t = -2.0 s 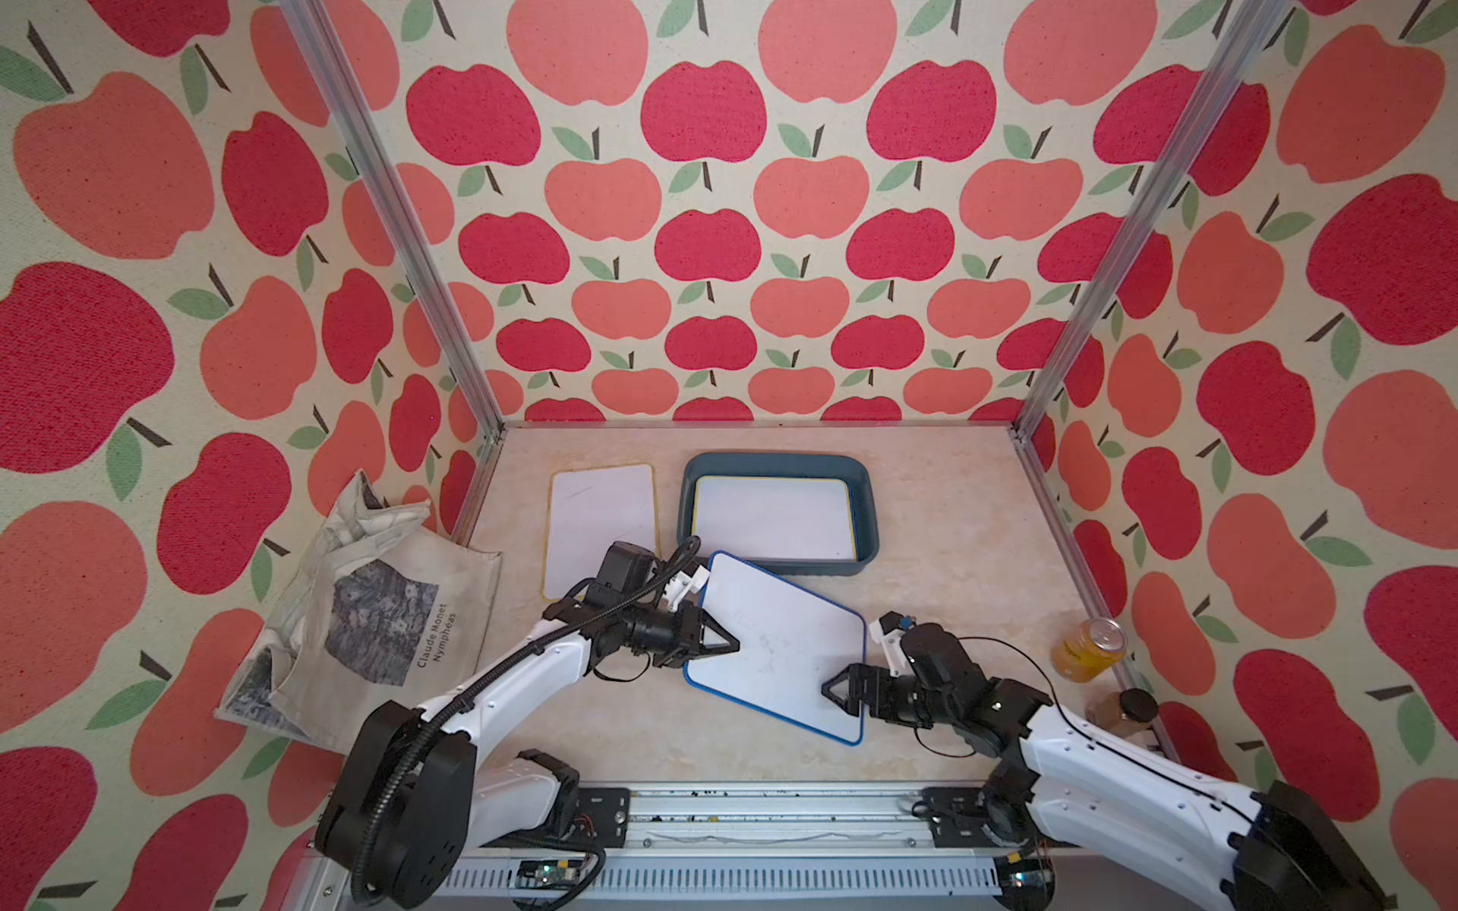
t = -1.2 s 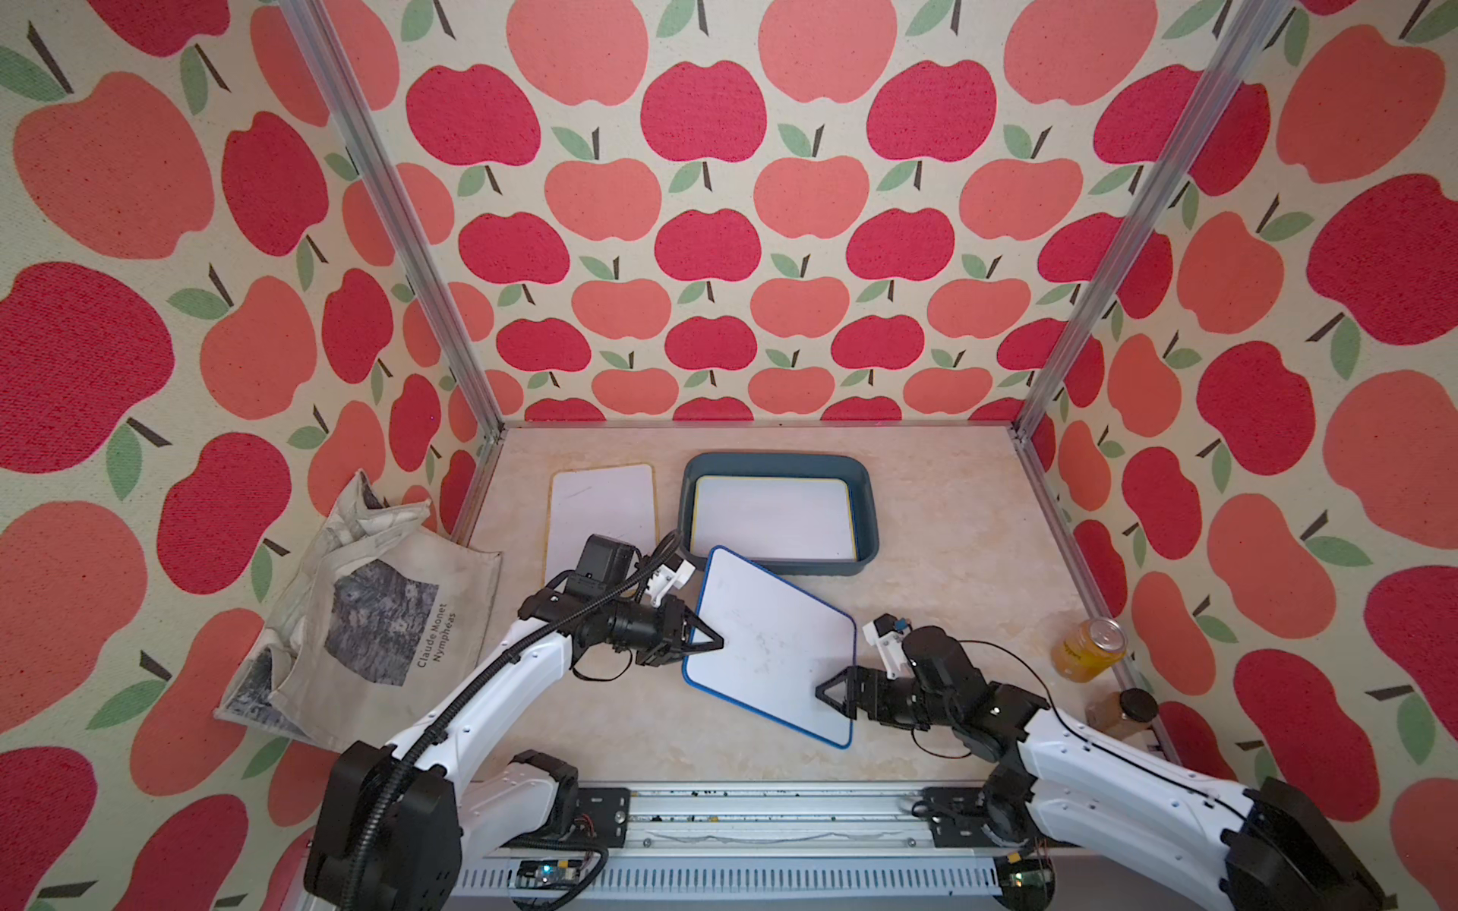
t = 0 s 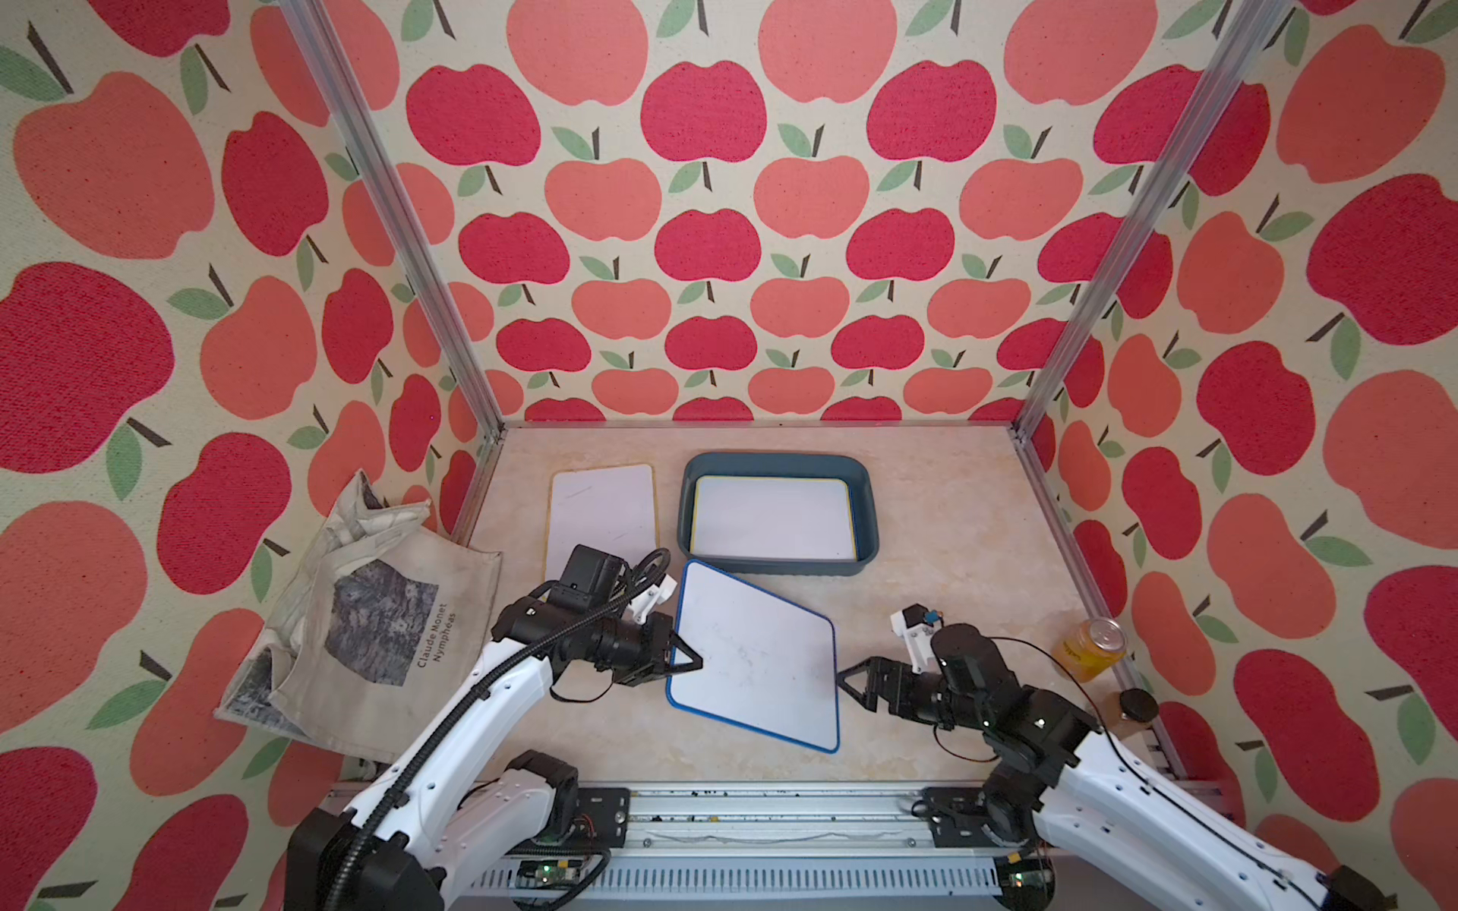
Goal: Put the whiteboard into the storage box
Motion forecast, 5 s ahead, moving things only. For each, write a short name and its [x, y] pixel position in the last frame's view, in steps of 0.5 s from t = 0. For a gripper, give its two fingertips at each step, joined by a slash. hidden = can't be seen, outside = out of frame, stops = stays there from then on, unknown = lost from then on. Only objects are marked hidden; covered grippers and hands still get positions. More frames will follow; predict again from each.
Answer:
blue-framed whiteboard: [754, 658] [738, 649] [749, 602] [754, 521] [759, 469] [773, 470] [786, 482] [786, 490] [788, 496] [785, 506] [782, 511]
robot's left gripper: [698, 664]/[699, 663] [686, 656]/[688, 655] [690, 614]/[692, 613] [700, 535]/[701, 535] [709, 468]/[711, 467] [722, 464]/[724, 463] [738, 476]/[739, 475] [737, 484]/[738, 483] [737, 494]/[739, 492] [720, 526]/[730, 518] [710, 532]/[721, 525]
robot's right gripper: [838, 678]/[874, 688] [845, 668]/[886, 677] [857, 660]/[903, 670] [870, 645]/[921, 653] [864, 627]/[917, 633] stops

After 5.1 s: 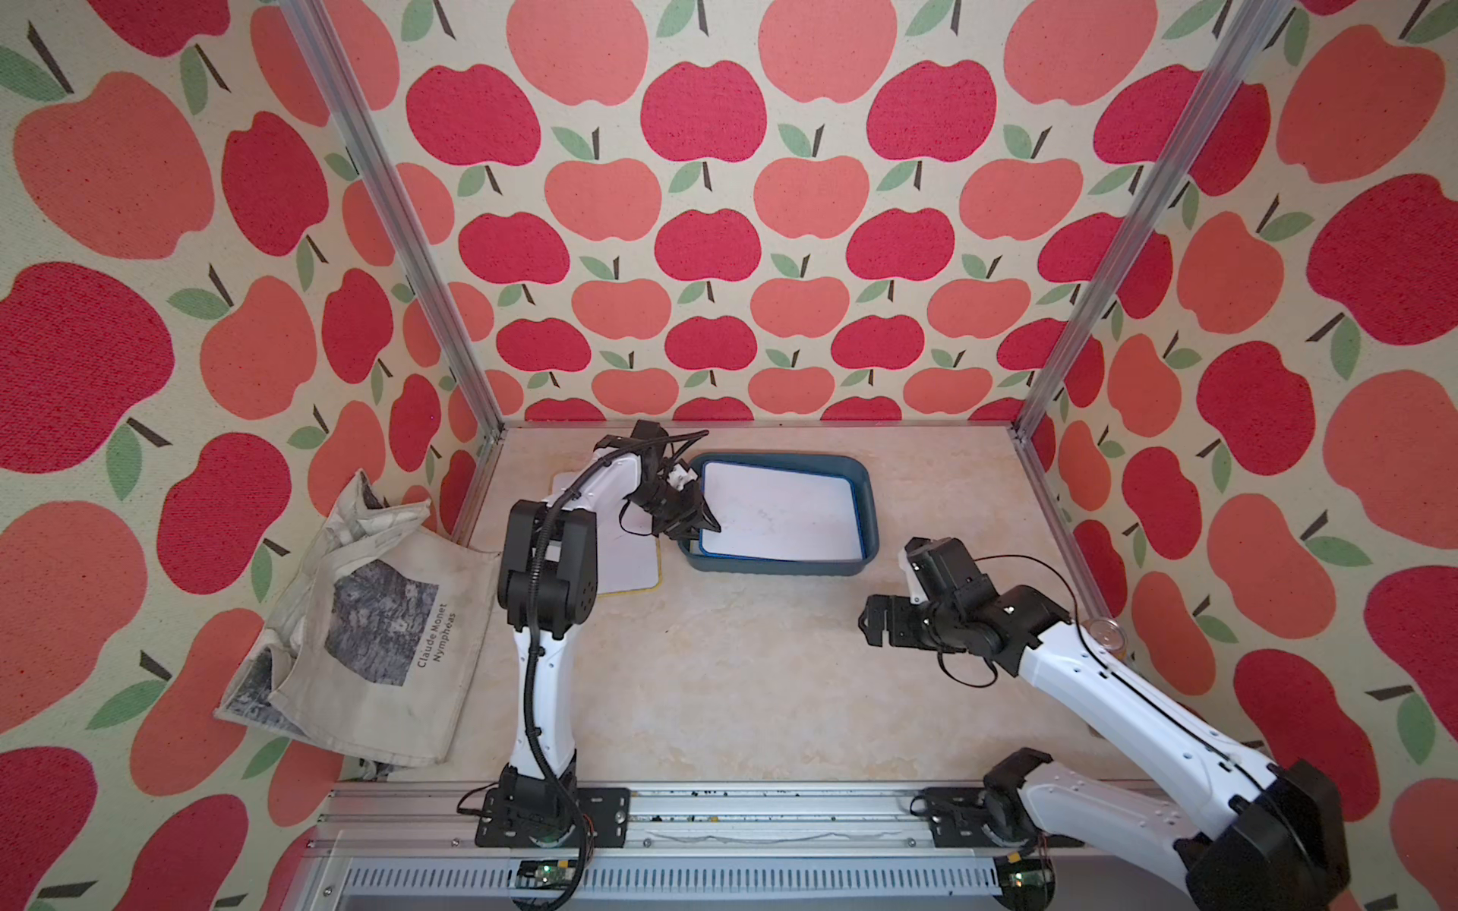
yellow-framed whiteboard: [601, 531] [601, 531] [601, 531] [601, 531] [601, 531] [601, 531] [601, 531] [601, 532] [602, 540] [614, 579] [627, 610]
robot's left gripper: [708, 536]/[720, 529] [710, 544]/[723, 538] [709, 549]/[723, 544] [704, 548]/[718, 546] [679, 520]/[695, 518] [601, 572]/[616, 567] [589, 573]/[598, 570] [589, 590]/[596, 586] [587, 605]/[595, 600] [619, 646]/[628, 642] [651, 679]/[661, 674]
robot's right gripper: [861, 620]/[915, 625] [861, 625]/[915, 632] [859, 632]/[912, 639] [850, 631]/[902, 639] [845, 631]/[896, 639] [835, 629]/[884, 638] [818, 633]/[864, 640] [812, 634]/[858, 641] [810, 632]/[856, 639] [815, 635]/[860, 644] [796, 654]/[842, 658]

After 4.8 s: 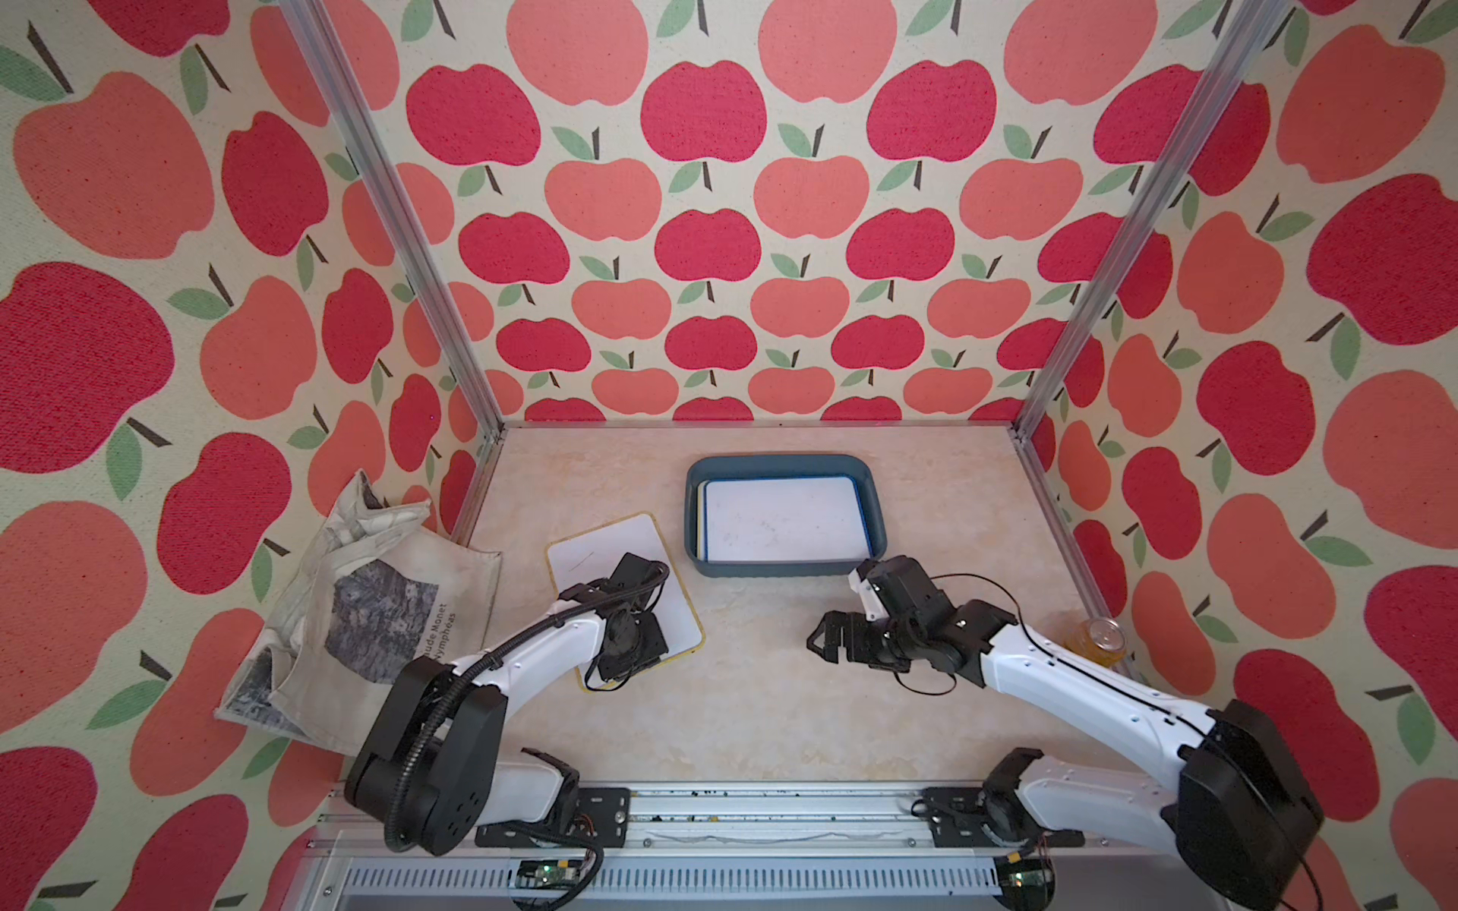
yellow-framed whiteboard: [622, 599] [633, 622] [635, 626] [636, 626] [636, 626] [644, 637] [662, 657] stops
robot's left gripper: [641, 669]/[652, 664] [672, 682]/[683, 677] [594, 591]/[608, 580] [557, 558]/[570, 548] [552, 565]/[564, 555] [556, 589]/[568, 579] [584, 613]/[597, 602] [653, 642]/[666, 632] [628, 650]/[641, 637] [574, 626]/[586, 612] [563, 635]/[576, 622]
robot's right gripper: [809, 641]/[854, 649] [765, 670]/[806, 670] [711, 686]/[750, 685] [677, 689]/[717, 690] [669, 693]/[709, 693] [679, 680]/[716, 685] [708, 683]/[746, 693] [730, 640]/[769, 649] [746, 628]/[787, 634] [717, 686]/[760, 682] [706, 695]/[749, 692]

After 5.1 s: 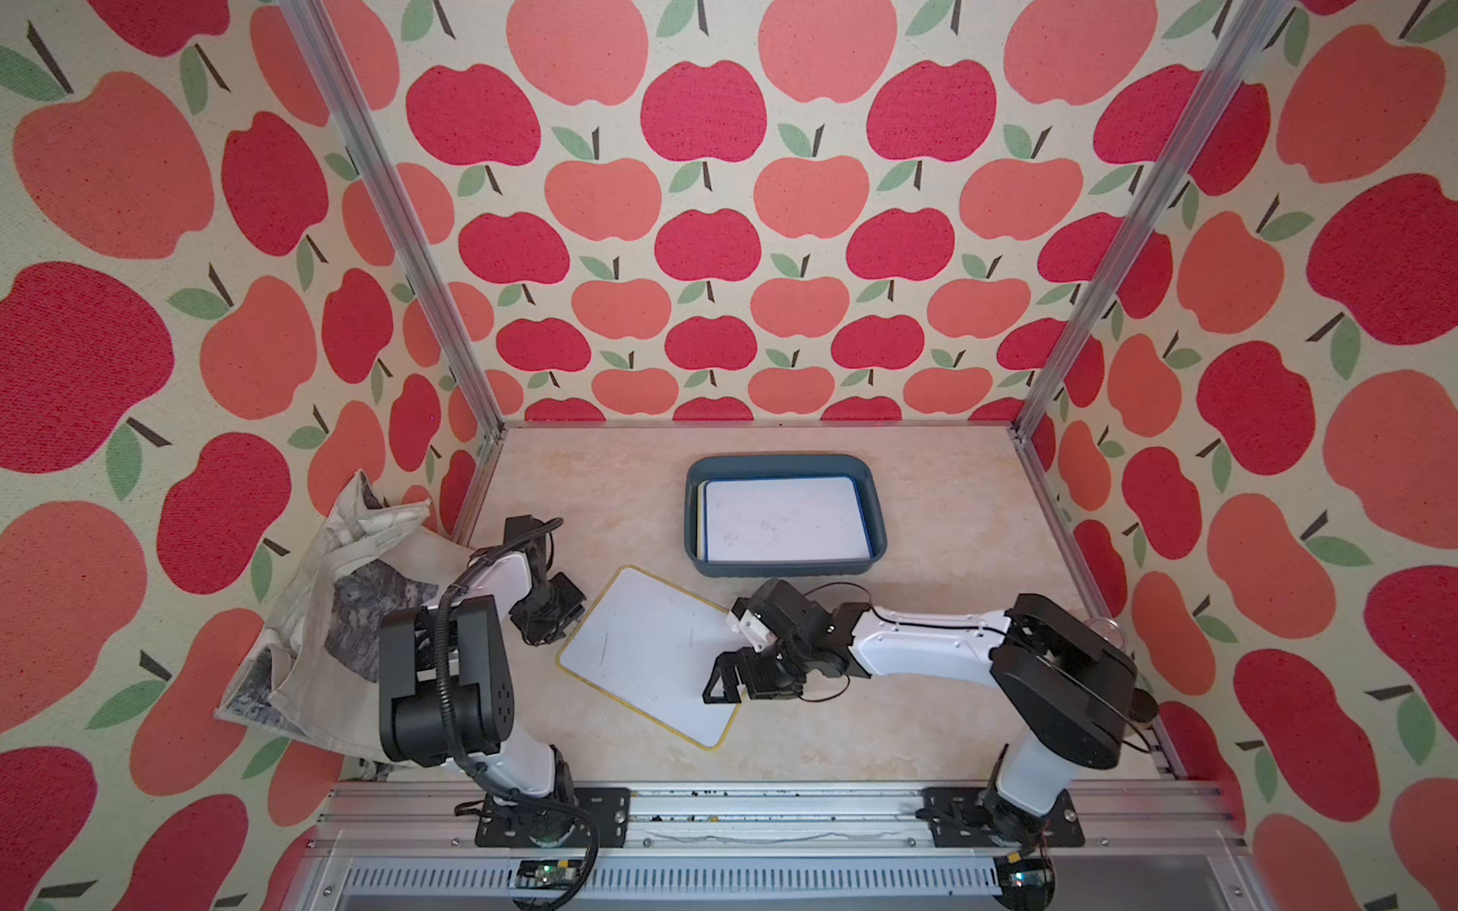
yellow-framed whiteboard: [661, 656] [670, 658] [731, 660] [761, 668] [765, 670] [769, 670] [771, 668] [772, 666] [774, 662] [778, 655] [779, 651]
robot's left gripper: [563, 633]/[576, 621] [577, 640]/[591, 628] [645, 642]/[659, 632] [669, 681]/[686, 670] [639, 701]/[663, 689] [674, 697]/[699, 690] [678, 698]/[702, 691] [690, 709]/[711, 696] [685, 690]/[696, 683] [689, 680]/[692, 678] [691, 671]/[693, 670]
robot's right gripper: [706, 695]/[748, 692] [713, 693]/[756, 692] [774, 681]/[823, 685] [807, 663]/[857, 670] [813, 669]/[861, 673] [812, 670]/[860, 674] [811, 671]/[859, 677] [812, 652]/[861, 657] stops

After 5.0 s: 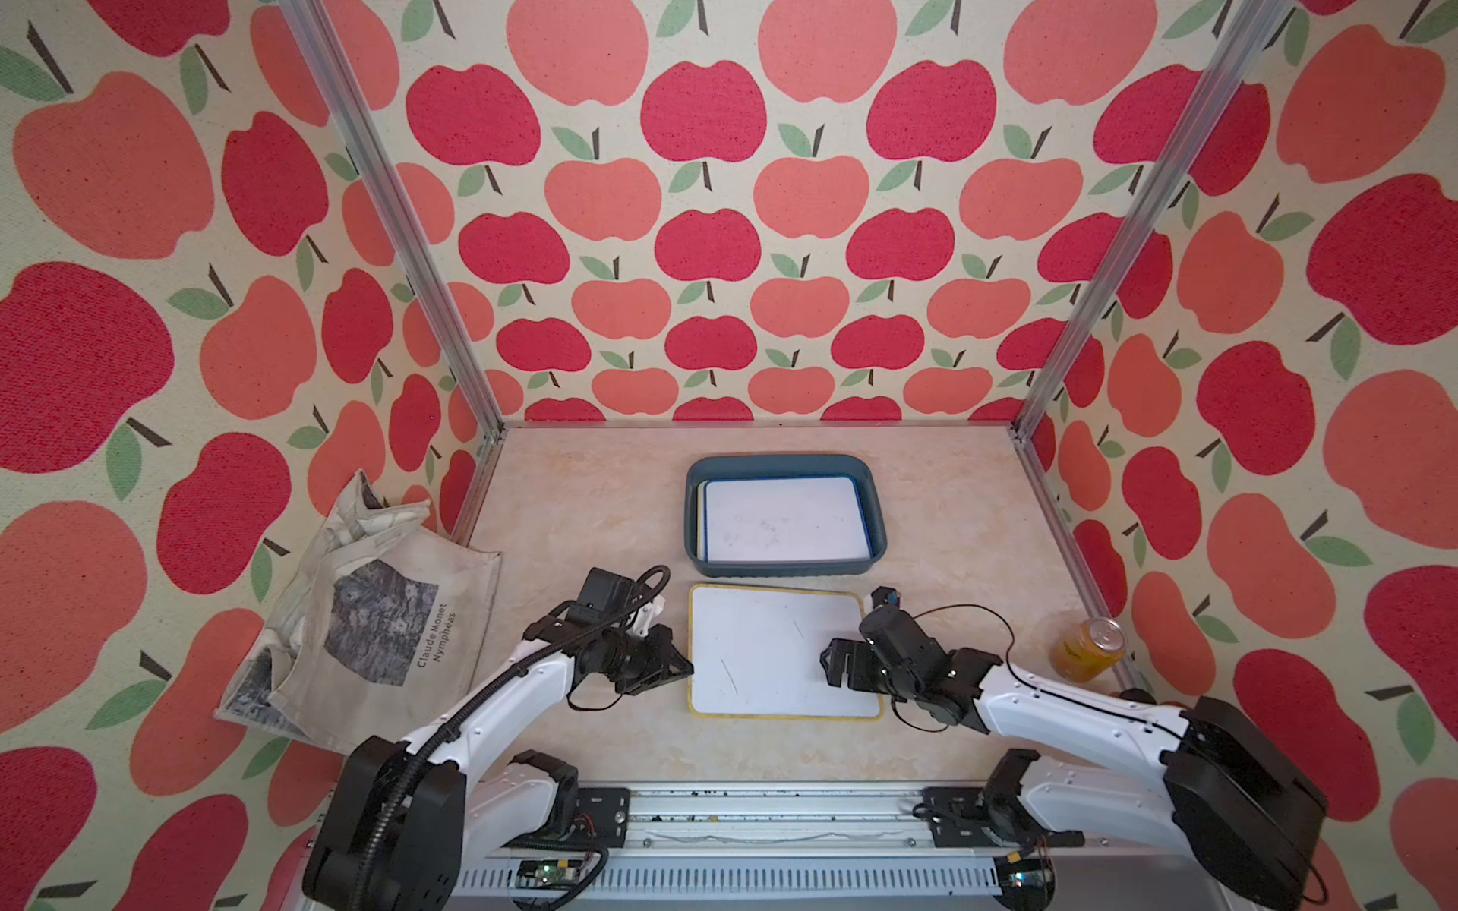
yellow-framed whiteboard: [779, 651] [784, 651] [783, 650] [777, 655] [770, 658] [768, 649] [763, 644] [751, 640] [748, 626] [753, 598] [759, 548]
robot's left gripper: [691, 671]/[693, 670] [697, 672]/[699, 671] [710, 658]/[712, 656] [710, 659]/[713, 657] [710, 661]/[715, 657] [713, 646]/[714, 646] [709, 640]/[710, 639] [698, 637]/[699, 636] [695, 624]/[696, 623] [698, 600]/[700, 600] [702, 548]/[704, 548]
robot's right gripper: [819, 657]/[867, 664] [824, 661]/[871, 668] [820, 672]/[863, 681] [820, 683]/[861, 693] [816, 686]/[855, 695] [820, 678]/[861, 690] [837, 659]/[880, 670] [854, 650]/[902, 658] [877, 640]/[930, 647] [887, 640]/[943, 648] [886, 642]/[942, 650]

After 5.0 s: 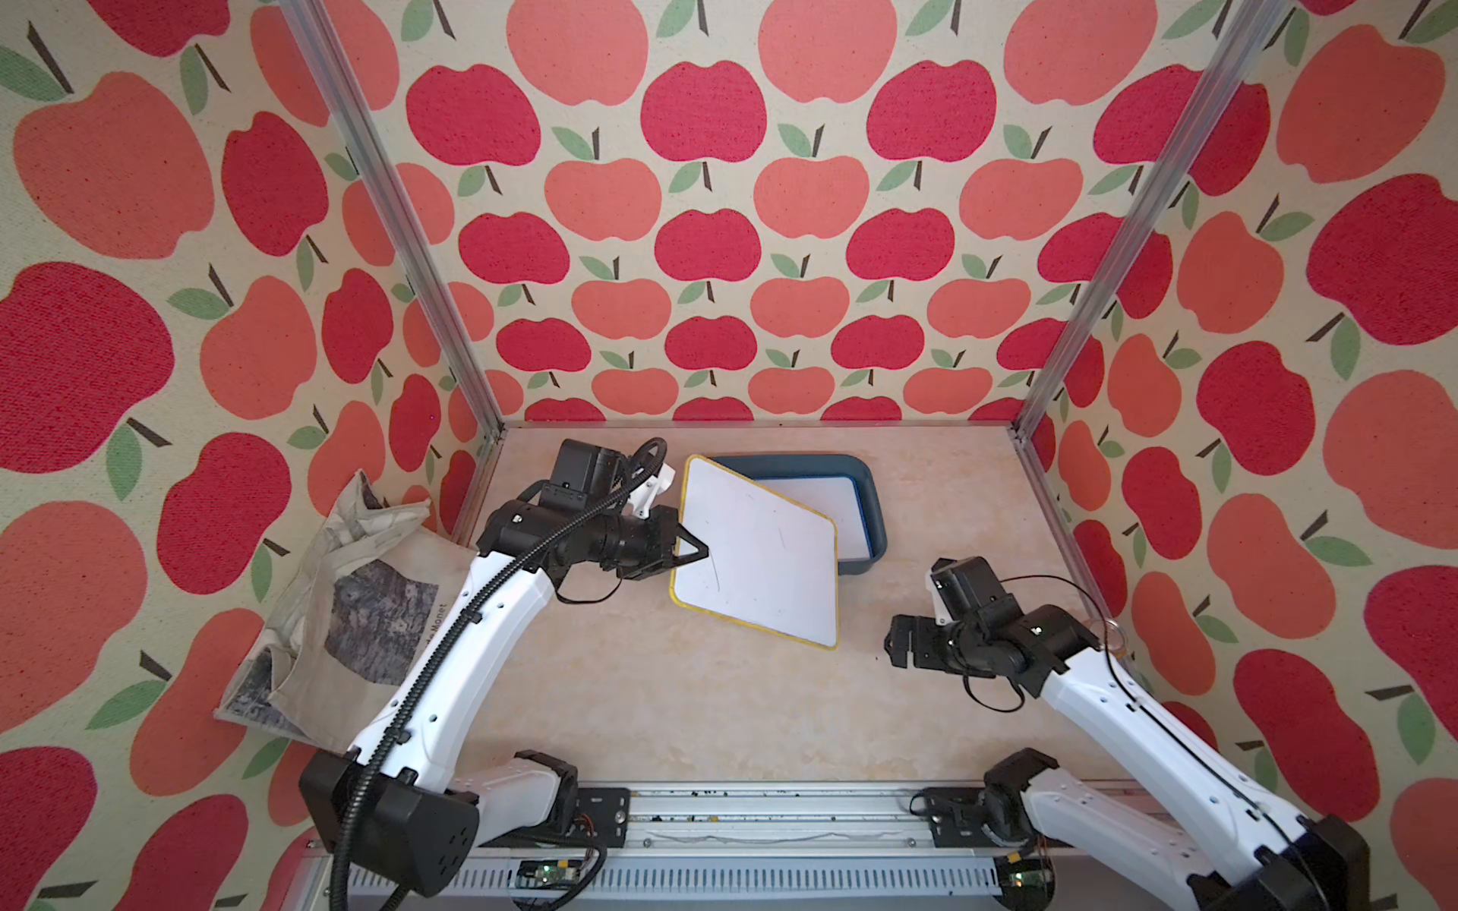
yellow-framed whiteboard: [759, 551] [761, 498] [759, 471] [773, 478] [789, 483] [791, 488] [795, 492] [800, 495] [803, 501] [803, 509] [797, 517]
robot's left gripper: [703, 552]/[705, 551] [707, 498]/[709, 497] [708, 472]/[710, 472] [728, 477]/[730, 476] [744, 480]/[745, 479] [749, 483]/[750, 482] [751, 488]/[752, 487] [755, 488]/[756, 487] [756, 499]/[758, 497] [750, 514]/[755, 510] [739, 537]/[751, 529]
robot's right gripper: [886, 642]/[942, 650] [887, 646]/[943, 657] [891, 650]/[948, 663] [889, 654]/[945, 668] [889, 655]/[944, 670] [891, 660]/[946, 676] stops

